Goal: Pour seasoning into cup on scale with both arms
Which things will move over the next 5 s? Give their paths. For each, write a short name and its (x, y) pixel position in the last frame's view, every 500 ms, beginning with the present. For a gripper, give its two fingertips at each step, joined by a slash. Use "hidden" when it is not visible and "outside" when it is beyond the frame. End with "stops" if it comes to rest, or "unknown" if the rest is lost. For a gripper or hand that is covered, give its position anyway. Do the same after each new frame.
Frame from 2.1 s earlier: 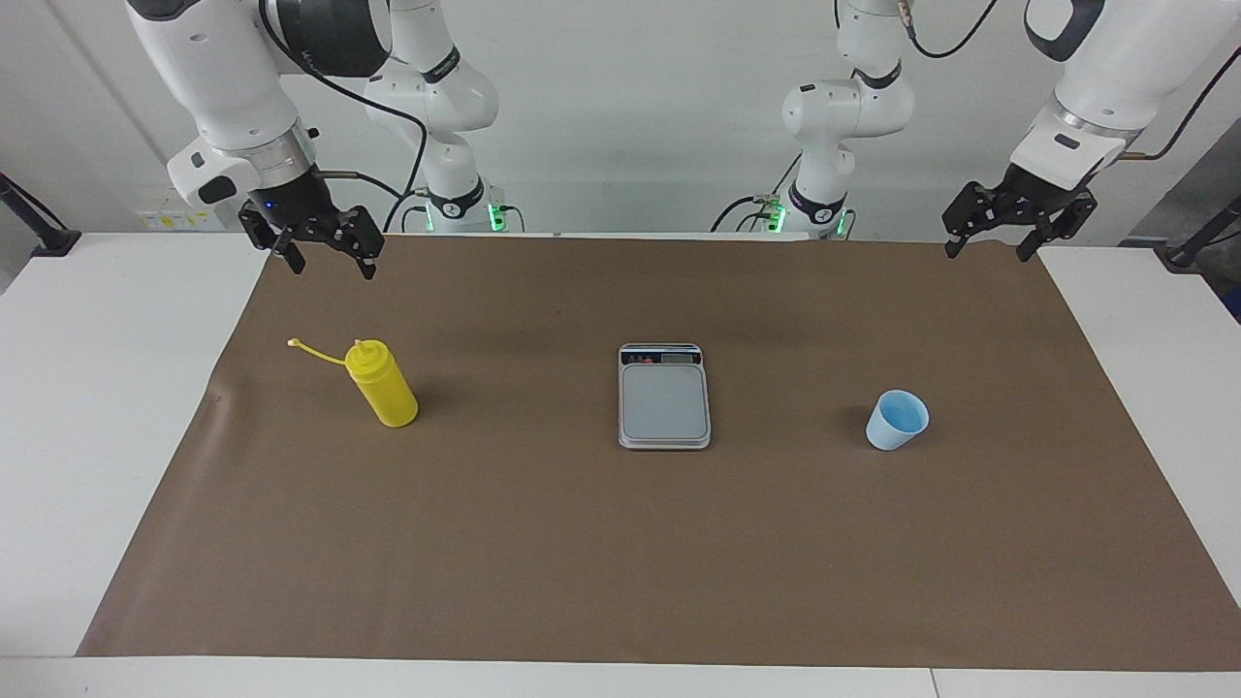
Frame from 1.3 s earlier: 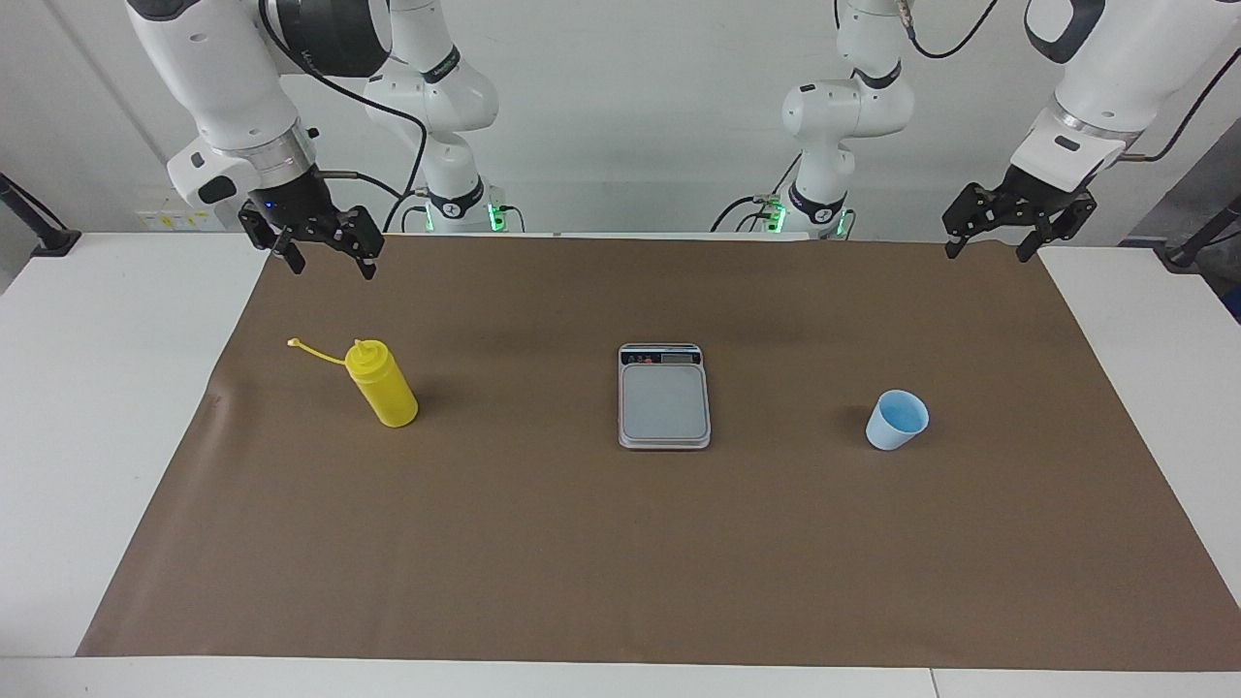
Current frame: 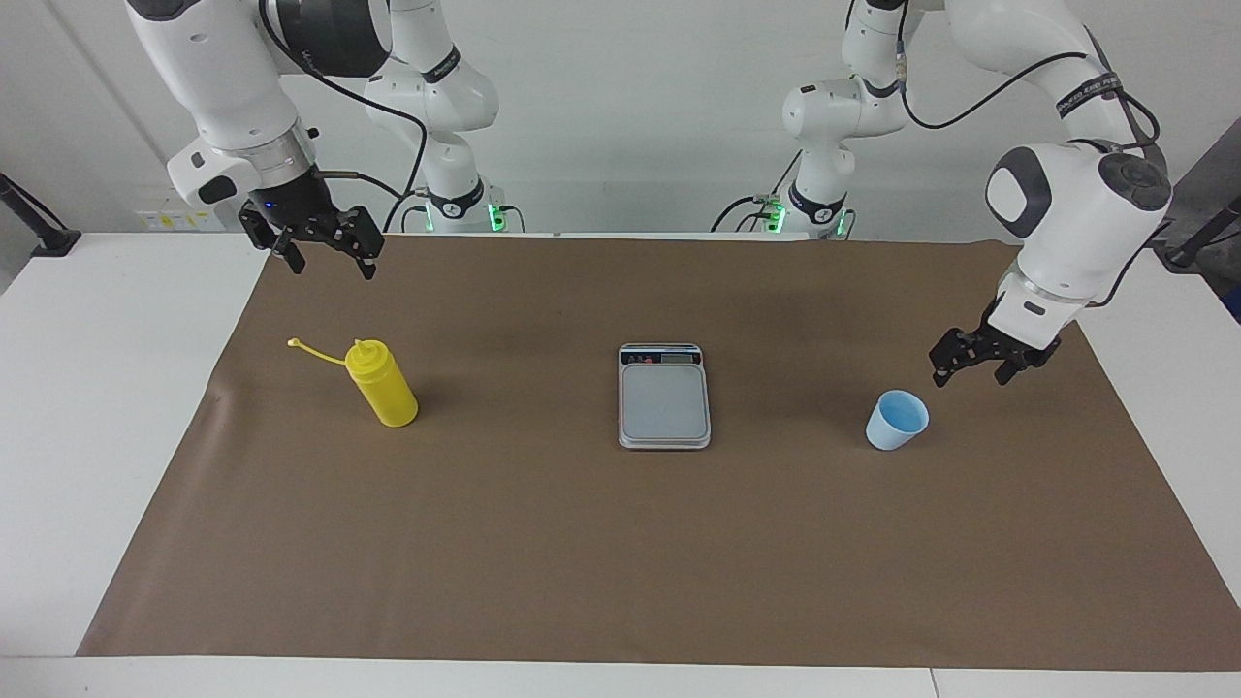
light blue cup: (896, 421) (896, 421) (896, 421) (896, 421) (895, 418) (902, 411) (889, 397) (803, 375) (710, 358) (680, 360) (672, 356)
robot's left gripper: (945, 382)/(1002, 379) (927, 399)/(977, 389) (902, 405)/(949, 394) (898, 407)/(945, 395) (899, 415)/(935, 406) (922, 412)/(924, 412) (925, 396)/(927, 396) (818, 376)/(820, 376) (714, 356)/(716, 355) (699, 358)/(700, 357) (688, 354)/(690, 354)

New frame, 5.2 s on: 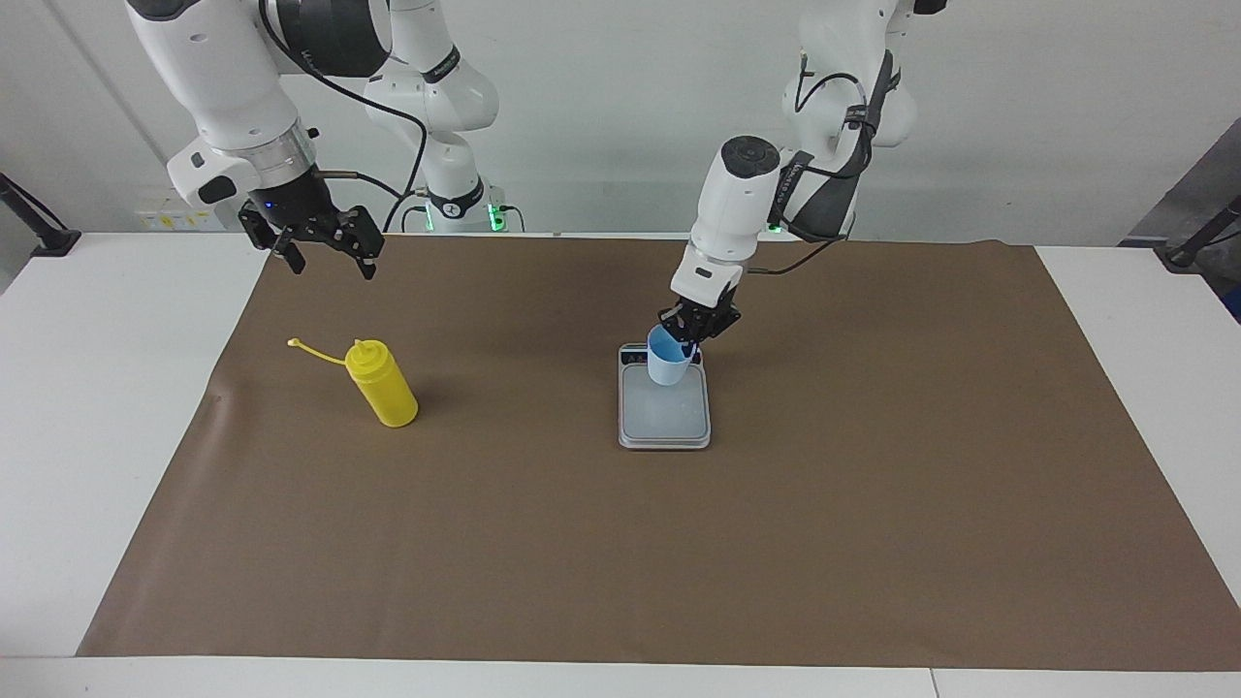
light blue cup: (669, 355) (669, 363) (669, 372) (670, 380) stops
robot's left gripper: (687, 355)/(688, 355) (686, 361)/(688, 360) (686, 373)/(688, 372) (689, 381)/(690, 380) (678, 384)/(707, 379) (711, 370)/(764, 358) (793, 356)/(851, 348) (853, 315)/(915, 315) (895, 263)/(961, 264) (913, 232)/(982, 235) (916, 234)/(984, 236)
robot's right gripper: (302, 268)/(367, 274) (302, 268)/(367, 274) (302, 268)/(367, 274) (302, 268)/(367, 274) (302, 268)/(367, 274) (302, 268)/(367, 274) (302, 268)/(367, 274) (302, 268)/(367, 274) (302, 268)/(367, 274) (301, 267)/(367, 273) (276, 288)/(345, 279)

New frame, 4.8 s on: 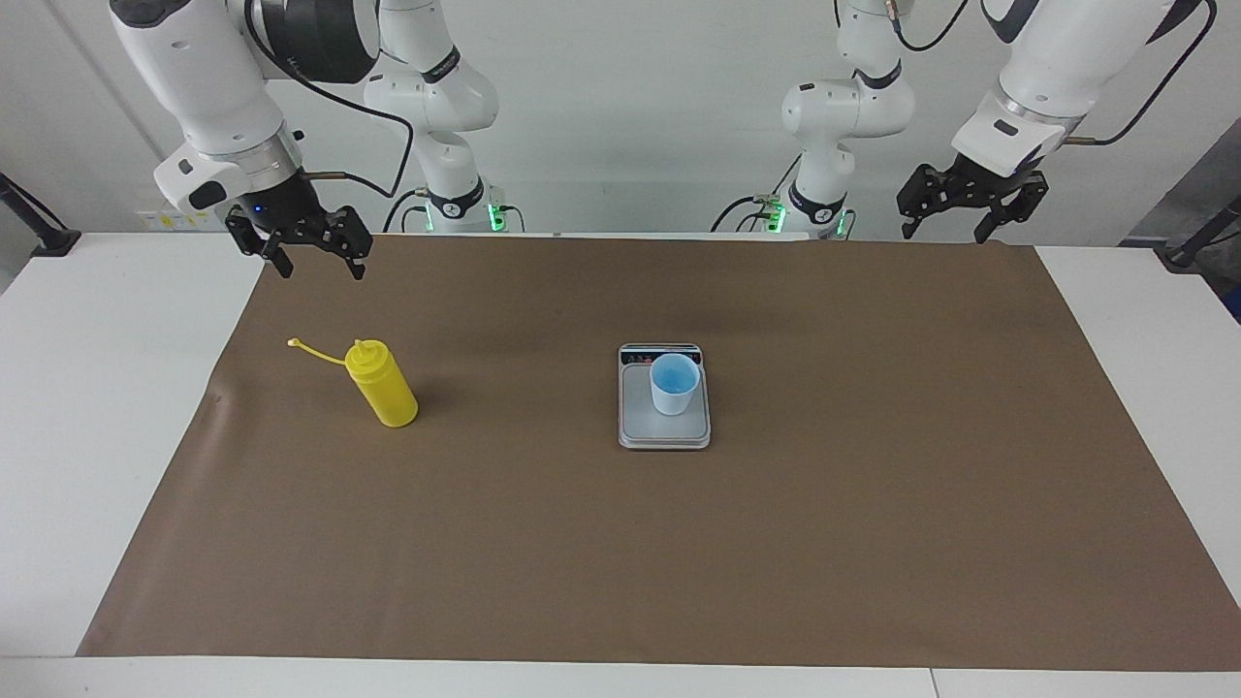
yellow squeeze bottle: (382, 382) (382, 382) (382, 382) (382, 382) (382, 382) (383, 381) (383, 383) (389, 392) (431, 399) (501, 395) (541, 389)
robot's left gripper: (911, 233)/(979, 236) (923, 238)/(990, 239) (926, 239)/(993, 239) (926, 239)/(992, 240) (925, 239)/(992, 240) (926, 239)/(992, 240) (935, 239)/(1002, 240) stops
robot's right gripper: (289, 273)/(356, 274) (266, 309)/(329, 286) (274, 344)/(327, 310) (302, 383)/(348, 345) (350, 394)/(390, 353) (376, 407)/(413, 366) (383, 409)/(408, 381) (387, 421)/(415, 392) (421, 430)/(449, 400) (490, 424)/(516, 396) (526, 414)/(550, 389)

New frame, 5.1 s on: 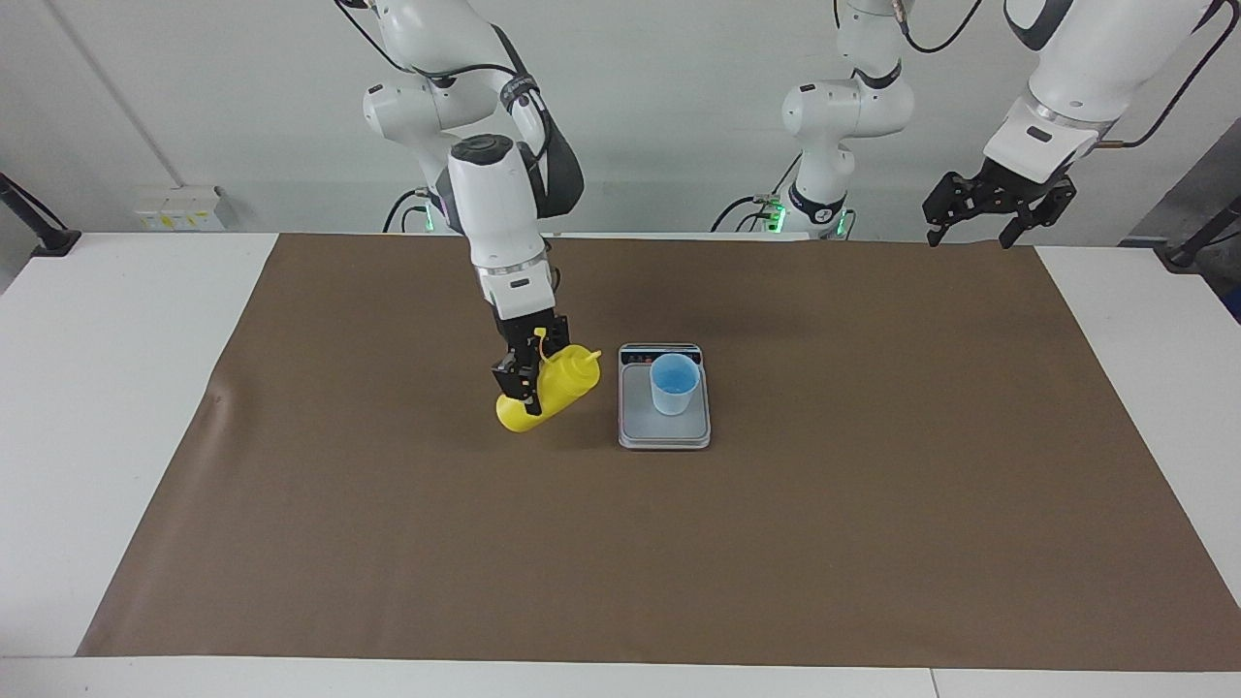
yellow squeeze bottle: (549, 388) (567, 399) (578, 399) (590, 399) (583, 399) (583, 393) (584, 392) (575, 387) (524, 366) (490, 373) (457, 380)
robot's right gripper: (534, 414)/(555, 391) (554, 424)/(564, 404) (569, 421)/(569, 402) (589, 423)/(581, 405) (575, 422)/(566, 404) (579, 411)/(568, 393) (582, 413)/(571, 394) (572, 410)/(564, 391) (519, 383)/(521, 361) (482, 404)/(490, 377) (454, 408)/(465, 381)

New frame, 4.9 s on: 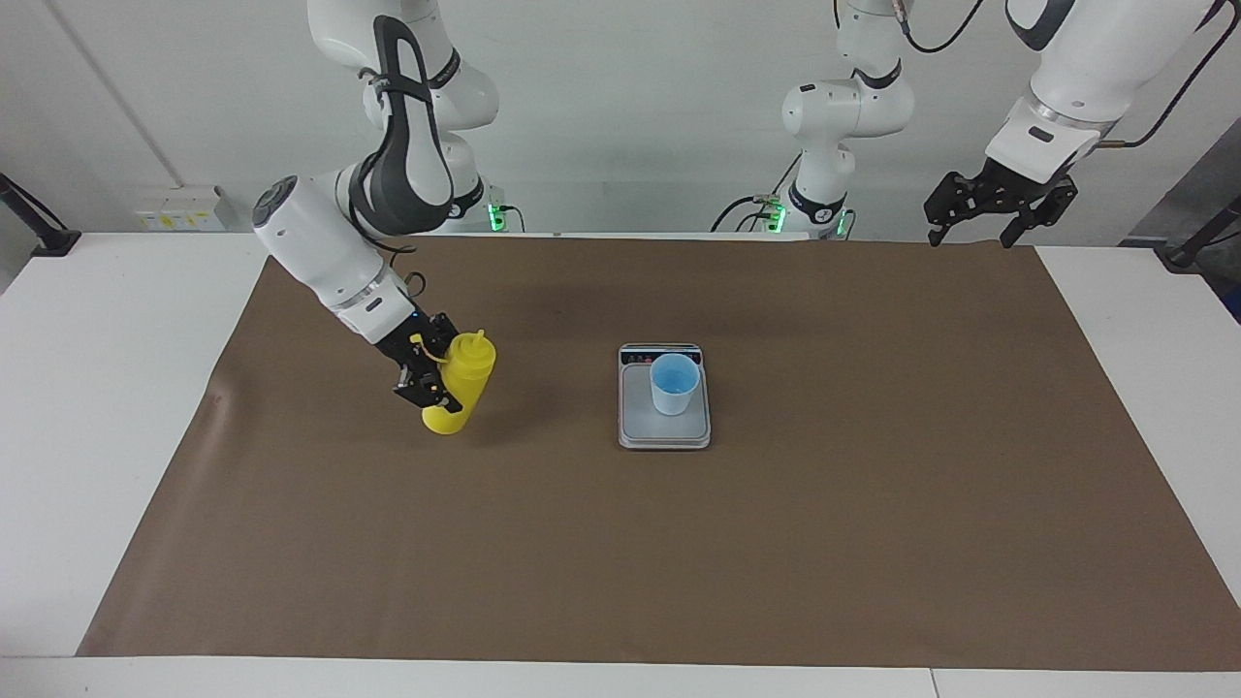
robot's right gripper: (458, 409)/(469, 381) (452, 400)/(463, 372) (451, 401)/(463, 372) (444, 410)/(462, 368) (417, 409)/(438, 363) (365, 394)/(386, 350) (322, 366)/(357, 322) (322, 329)/(378, 295) (330, 299)/(396, 295) (329, 287)/(397, 291) (323, 288)/(387, 294)

